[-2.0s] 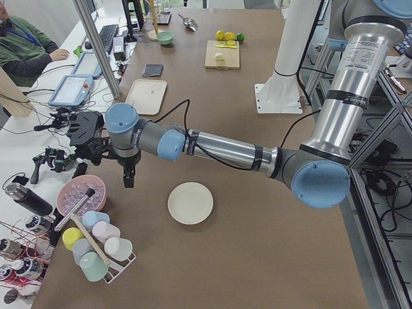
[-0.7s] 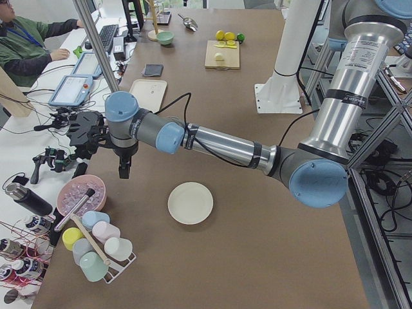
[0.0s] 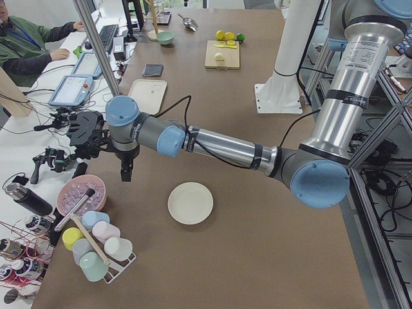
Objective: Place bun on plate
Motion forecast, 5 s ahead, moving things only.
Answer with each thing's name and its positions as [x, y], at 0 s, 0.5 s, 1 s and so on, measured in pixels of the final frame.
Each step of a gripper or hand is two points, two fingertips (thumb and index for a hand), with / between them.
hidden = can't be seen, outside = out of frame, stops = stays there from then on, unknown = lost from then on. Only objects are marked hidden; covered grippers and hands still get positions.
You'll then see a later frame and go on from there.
round cream plate: [191, 203] [191, 203] [191, 203] [191, 203] [191, 203] [191, 203] [191, 203] [191, 203] [191, 203] [190, 203] [186, 195]
human hand on the left: [66, 50]/[70, 53] [61, 50]/[64, 52] [59, 50]/[62, 53] [57, 50]/[60, 53] [55, 50]/[58, 54] [54, 50]/[58, 54] [53, 50]/[57, 54] [37, 49]/[41, 53] [22, 46]/[27, 51] [27, 43]/[32, 48] [28, 46]/[33, 51]
human hand on the right: [82, 28]/[86, 26] [65, 46]/[70, 45] [62, 47]/[67, 48] [62, 47]/[66, 48] [61, 47]/[65, 48] [60, 47]/[64, 48] [59, 46]/[63, 48] [56, 48]/[59, 50] [53, 50]/[56, 52] [55, 45]/[59, 47] [37, 36]/[39, 35]
robot's left gripper: [128, 179]/[131, 157] [131, 181]/[134, 160] [143, 195]/[150, 175] [151, 213]/[159, 193] [156, 207]/[164, 188] [158, 213]/[169, 196] [159, 217]/[171, 201] [164, 219]/[177, 204] [166, 222]/[179, 208] [170, 222]/[181, 210] [173, 218]/[180, 211]

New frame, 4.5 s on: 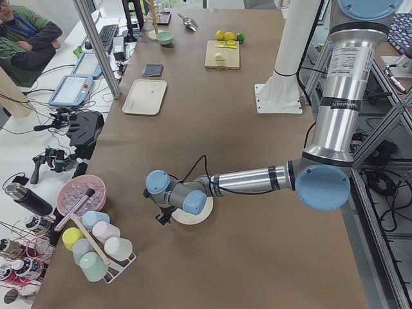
round cream plate: [191, 203] [186, 195] [181, 187] [174, 173] [161, 135] [172, 117] [184, 98] [195, 86] [205, 89] stops
human hand on the left: [27, 43]/[32, 48] [28, 46]/[33, 51] [30, 49]/[34, 54] [31, 52]/[35, 57] stops
human hand on the right: [56, 45]/[59, 48] [37, 37]/[39, 35] [18, 28]/[19, 23] [3, 21]/[3, 13] stops
robot's left gripper: [169, 222]/[181, 210] [173, 218]/[180, 211] [172, 212]/[173, 211] [159, 191]/[160, 190] [148, 151]/[148, 150] [157, 112]/[157, 111] [173, 99]/[173, 98] [193, 99]/[193, 99] [202, 100]/[202, 99] [193, 102]/[198, 90] [168, 108]/[175, 94]
robot's right gripper: [185, 2]/outside [183, 1]/outside [183, 1]/outside [182, 3]/outside [183, 7]/[184, 1] [184, 8]/[184, 2] [184, 8]/[184, 2] [182, 8]/[184, 2] [181, 8]/[183, 2] [181, 9]/[183, 3] [183, 18]/[184, 12]

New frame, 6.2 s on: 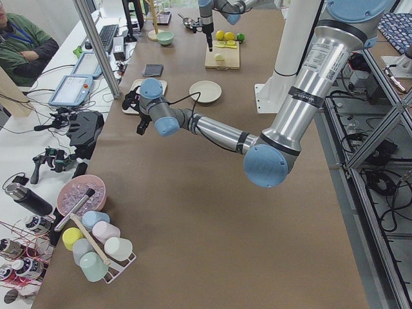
pale yellow bun: [219, 57] [219, 57] [219, 58] [218, 57] [216, 55] [213, 53] [209, 55] [203, 63] [197, 70] [197, 75] [201, 84]
human hand on the left: [34, 53]/[38, 57] [41, 50]/[45, 54] [48, 48]/[53, 51] [51, 47]/[57, 50] outside outside outside outside outside outside outside
human hand on the right: [3, 21]/[2, 14] [17, 39]/[15, 38] [31, 57]/[28, 62] [38, 66]/[35, 75] outside outside outside outside outside outside outside
robot's left gripper: [142, 133]/[151, 118] [144, 137]/[153, 122] [144, 138]/[153, 123] [143, 138]/[152, 124] [144, 139]/[153, 124] [144, 139]/[153, 125] [149, 137]/[158, 123] [150, 133]/[160, 120] [149, 132]/[158, 118] [141, 129]/[150, 115] [138, 129]/[147, 114]
robot's right gripper: [210, 52]/[209, 45] [215, 55]/[214, 48] [218, 57]/[216, 49] [219, 59]/[217, 51] [220, 59]/[218, 54] [218, 57]/[218, 56] [206, 52]/[205, 51] [195, 57]/[194, 56] [196, 70]/[196, 69] [197, 80]/[197, 80] [202, 84]/[199, 81]

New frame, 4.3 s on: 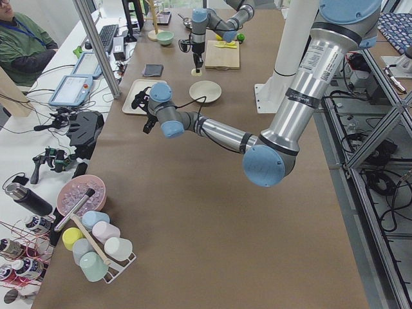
pale yellow bun: [196, 73] [200, 81] [203, 90] [205, 97] stops
robot's left gripper: [143, 130]/[152, 117] [140, 128]/[148, 114] [136, 130]/[144, 115] [126, 136]/[134, 120] [112, 152]/[118, 131] [111, 169]/[116, 147] [113, 172]/[114, 150] [114, 175]/[115, 153] [110, 182]/[112, 161] [109, 191]/[114, 169] [112, 194]/[118, 172]
robot's right gripper: [196, 78]/[196, 78] [201, 83]/[199, 82] [203, 84]/[198, 79] [197, 75]/[191, 70] [180, 50]/[175, 46] [173, 28]/[170, 25] [173, 15]/[172, 11] [178, 7]/[178, 2] stops

